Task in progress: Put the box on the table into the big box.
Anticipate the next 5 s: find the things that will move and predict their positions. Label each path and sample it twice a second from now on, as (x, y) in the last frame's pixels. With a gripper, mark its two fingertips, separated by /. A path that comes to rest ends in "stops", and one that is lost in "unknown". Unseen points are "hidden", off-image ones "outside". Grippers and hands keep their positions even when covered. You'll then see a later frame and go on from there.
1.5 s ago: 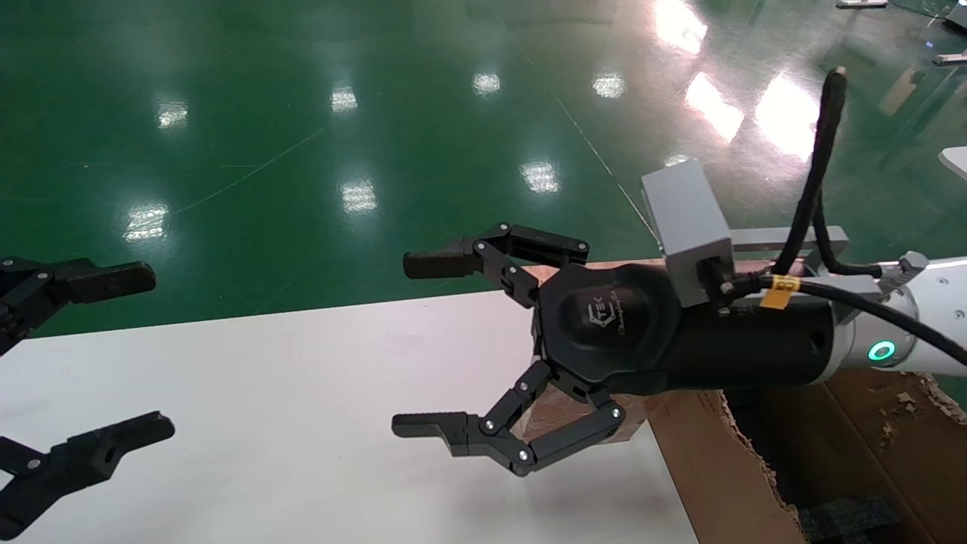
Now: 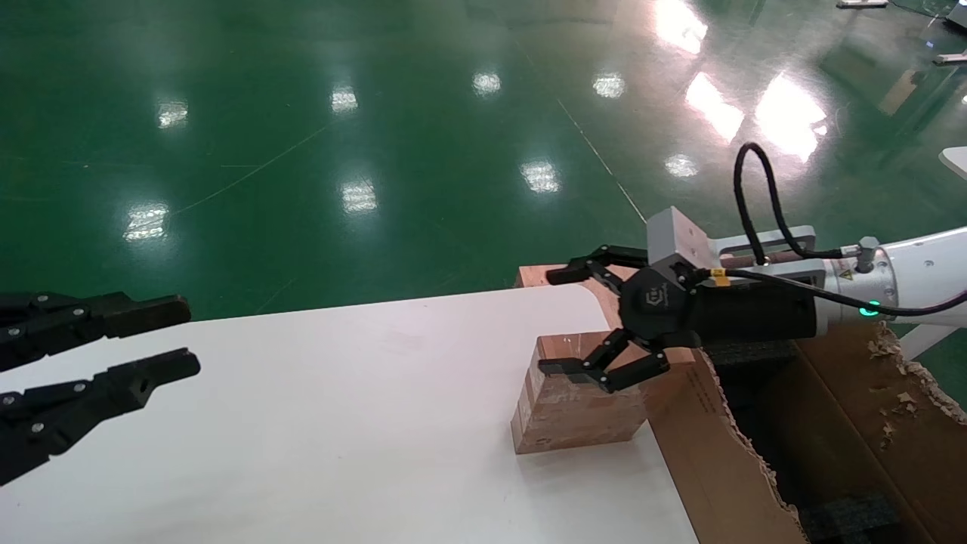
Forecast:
small taped cardboard box: (583, 393) (583, 393) (583, 393) (583, 393) (583, 393) (583, 393) (585, 393) (591, 376) (574, 290) (820, 186) (860, 250)
left gripper: (189, 310)/(198, 363) (192, 327)/(196, 344) (192, 328)/(195, 342) (192, 328)/(195, 342) (192, 325)/(196, 345) (187, 308)/(196, 366) (170, 287)/(187, 403) (155, 278)/(175, 424) (153, 277)/(172, 428) (153, 277)/(172, 428) (164, 287)/(181, 407)
right gripper: (547, 278)/(539, 366) (577, 292)/(573, 375) (590, 309)/(586, 390) (593, 316)/(592, 397) (596, 319)/(595, 399) (593, 319)/(593, 397) (588, 327)/(586, 390) (589, 315)/(579, 359) (607, 206)/(573, 258) (875, 94)/(834, 136) (910, 171)/(881, 209)

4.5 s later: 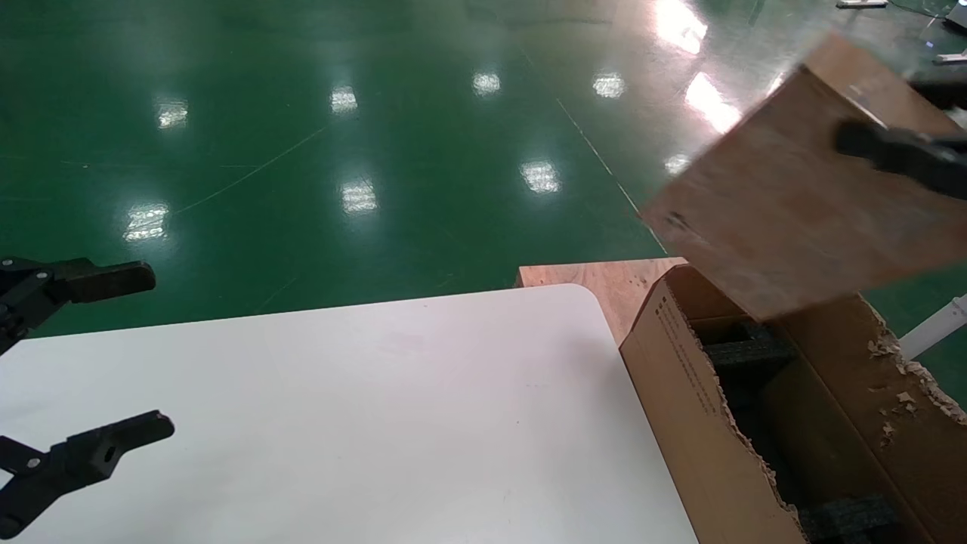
small taped cardboard box: (820, 186) (860, 250) (891, 297) (915, 342) (911, 366) (902, 369) (893, 379) (881, 388) (868, 388) (870, 386) (892, 384)
left gripper: (153, 277)/(172, 428) (164, 287)/(181, 407) (177, 299)/(190, 383) (188, 312)/(198, 360) (192, 327)/(196, 343) stops
right gripper: (875, 94)/(834, 136) (910, 171)/(881, 209) (942, 224)/(929, 258) (965, 274)/(962, 303) (965, 298)/(940, 324) (954, 301)/(922, 329) (947, 312)/(915, 339) (934, 324)/(902, 351) (917, 327)/(885, 353) (915, 327)/(882, 354) (933, 320)/(910, 348)

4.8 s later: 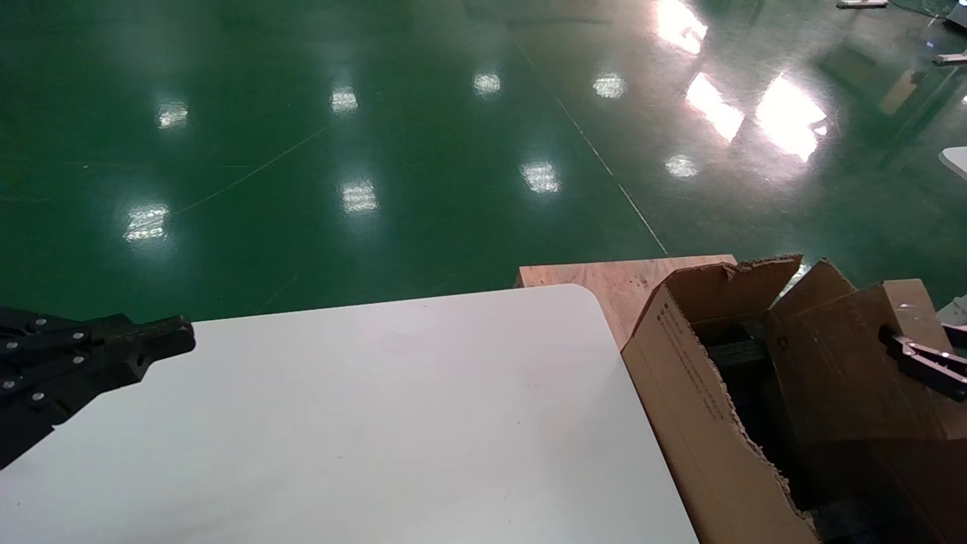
small taped cardboard box: (869, 367) (926, 410) (904, 403) (889, 399) (887, 400) (892, 408) (898, 416) (877, 418) (850, 423) (823, 431) (796, 438)
left gripper: (192, 328)/(195, 342) (192, 328)/(195, 342) (192, 328)/(195, 342) (192, 328)/(195, 342) (192, 328)/(195, 342) (192, 328)/(195, 342) (189, 313)/(197, 357) (174, 292)/(190, 391) (163, 281)/(183, 411) (158, 279)/(177, 420) (153, 277)/(172, 428)
right gripper: (911, 305)/(879, 332) (965, 343)/(956, 372) (950, 336)/(926, 364) (939, 333)/(907, 360) (936, 335)/(904, 362) (939, 345)/(907, 372) (949, 354)/(919, 381) (962, 350)/(924, 385) (922, 310)/(876, 353) (847, 247)/(794, 297) (772, 184)/(712, 240)

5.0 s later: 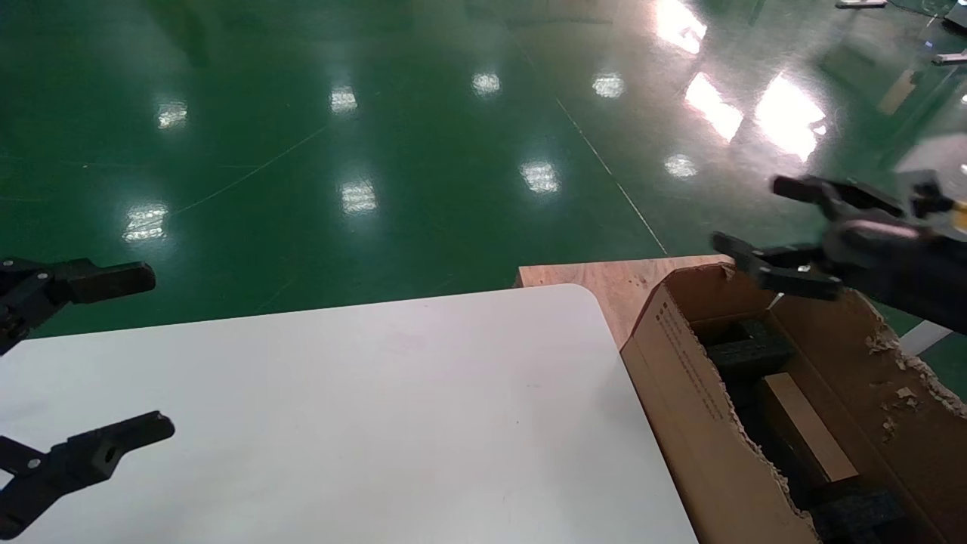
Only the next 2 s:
right gripper: (772, 184)/(712, 240) (739, 149)/(679, 213) (673, 125)/(623, 206) (554, 135)/(521, 240) (461, 172)/(440, 298)

